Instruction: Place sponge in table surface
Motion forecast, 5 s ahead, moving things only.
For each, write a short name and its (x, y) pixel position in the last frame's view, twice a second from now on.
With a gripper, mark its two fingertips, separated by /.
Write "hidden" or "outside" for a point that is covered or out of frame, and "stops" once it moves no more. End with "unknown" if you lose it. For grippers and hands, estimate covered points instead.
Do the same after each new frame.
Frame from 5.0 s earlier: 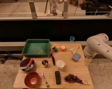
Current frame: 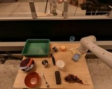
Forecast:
blue sponge: (76, 57) (76, 57) (76, 57) (76, 56) (75, 56) (75, 56) (75, 55) (74, 55) (74, 55) stops
robot's right gripper: (82, 58)/(75, 49) (81, 58)/(75, 49) (81, 58)/(75, 50) (81, 58)/(74, 50) (81, 58)/(74, 50) (80, 58)/(74, 50) (80, 58)/(74, 50) (79, 58)/(73, 50) (78, 58)/(73, 51) (76, 56)/(74, 53) (75, 54)/(75, 53)

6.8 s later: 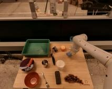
blue sponge: (70, 54) (69, 53) (73, 49) (76, 51) (77, 53) (77, 56) (77, 58) (77, 60) stops
robot's right gripper: (71, 53)/(71, 52) (72, 52)/(72, 51) (77, 48)/(76, 47) (79, 48)/(79, 48) (80, 53)/(80, 53) (82, 59)/(78, 56) (84, 62)/(75, 55) (82, 62)/(72, 57) stops

